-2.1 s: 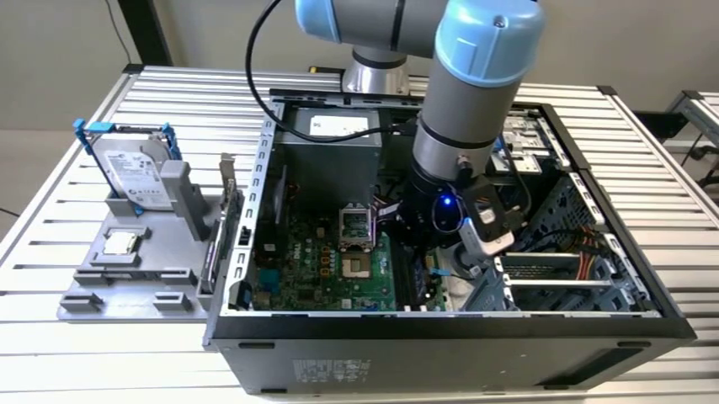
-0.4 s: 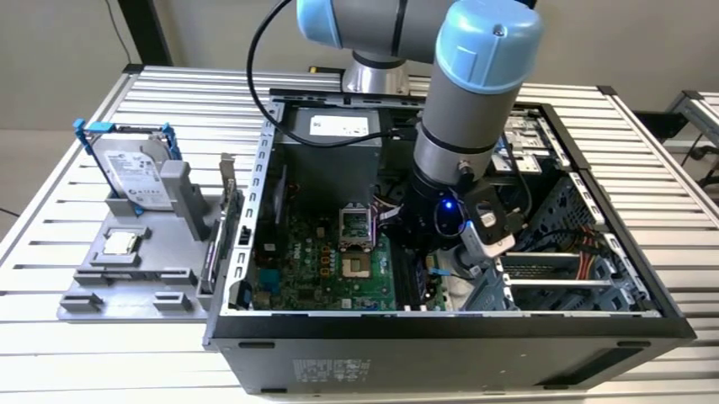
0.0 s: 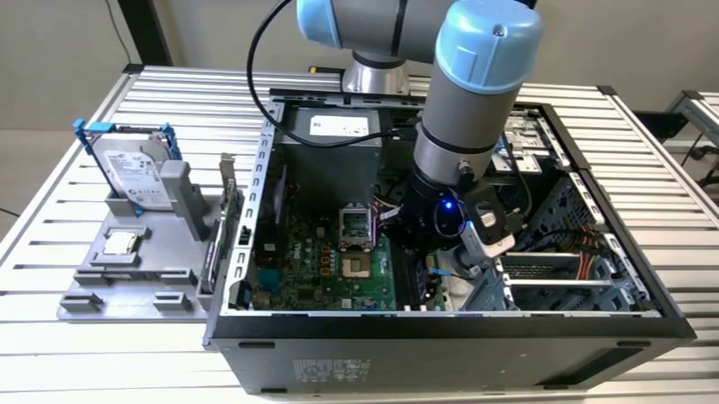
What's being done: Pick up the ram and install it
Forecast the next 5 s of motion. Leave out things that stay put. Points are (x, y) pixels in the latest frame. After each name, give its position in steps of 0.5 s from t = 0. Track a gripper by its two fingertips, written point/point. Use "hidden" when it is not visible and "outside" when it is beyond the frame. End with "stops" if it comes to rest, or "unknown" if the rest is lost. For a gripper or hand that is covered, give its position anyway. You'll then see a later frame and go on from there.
gripper: (417, 261)/(417, 261) (424, 260)/(411, 259) (449, 256)/(388, 255) (452, 251)/(390, 249) (456, 241)/(392, 239) (423, 244)/(423, 244) stops

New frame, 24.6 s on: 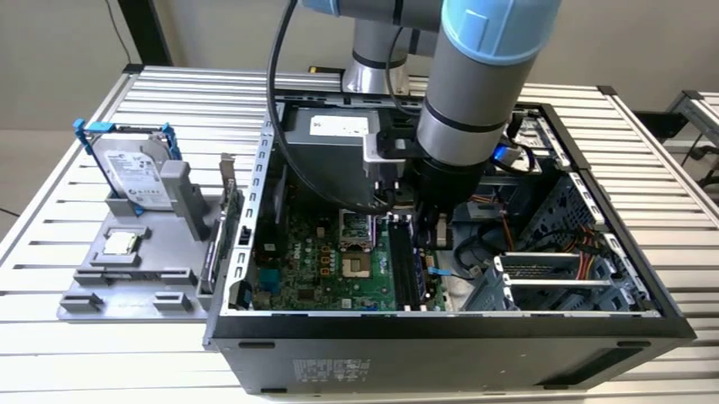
gripper: (420, 243)/(420, 243) (420, 244)/(420, 244) (419, 246)/(419, 246) (418, 250)/(418, 250) (418, 250)/(418, 250) (420, 242)/(420, 242) (422, 235)/(422, 235) (423, 233)/(423, 233) (424, 231)/(424, 231) (425, 226)/(425, 226) (427, 222)/(427, 222)

